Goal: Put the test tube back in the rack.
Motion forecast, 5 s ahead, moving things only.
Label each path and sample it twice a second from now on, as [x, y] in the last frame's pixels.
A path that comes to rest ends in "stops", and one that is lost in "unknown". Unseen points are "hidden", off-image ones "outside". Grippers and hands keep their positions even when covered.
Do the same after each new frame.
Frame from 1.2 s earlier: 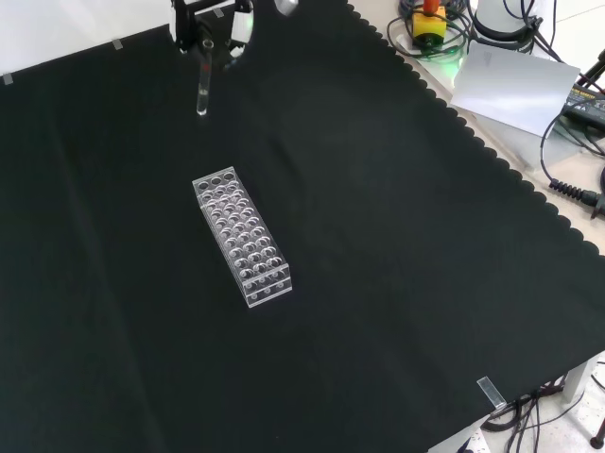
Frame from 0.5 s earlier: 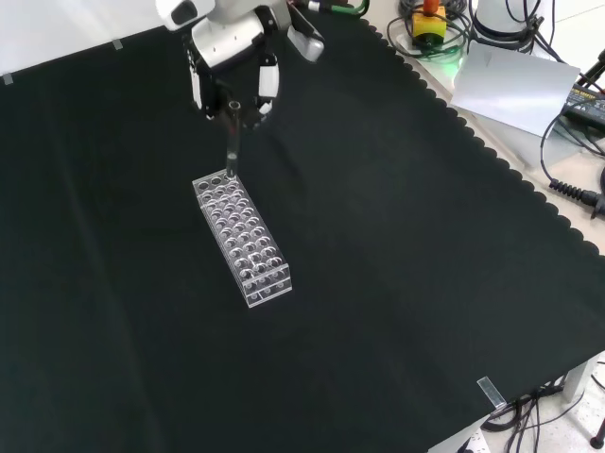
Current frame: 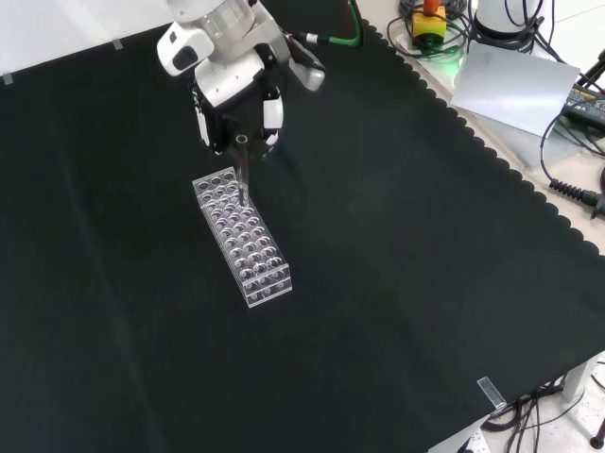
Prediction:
clear glass test tube: [243, 171] [240, 186] [236, 195] [233, 200] [235, 206] [239, 209] [241, 209] [243, 207] [243, 206] [243, 207] [240, 218]
robot's hand: [254, 145] [252, 169] [247, 178] [241, 173] [245, 186] [249, 183] [251, 181] [252, 185] [252, 182] [253, 183] [252, 196]

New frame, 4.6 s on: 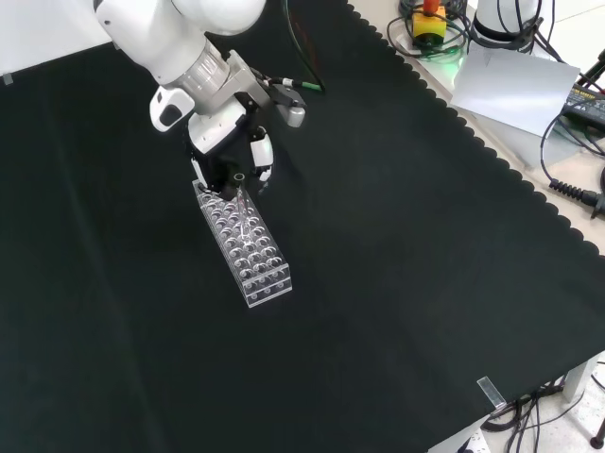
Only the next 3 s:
clear glass test tube: [243, 208] [239, 221] [241, 222] [243, 225] [251, 232] [253, 233] [246, 228]
robot's hand: [253, 184] [249, 198] [251, 202] [252, 204] [264, 218] [264, 214] [247, 196]

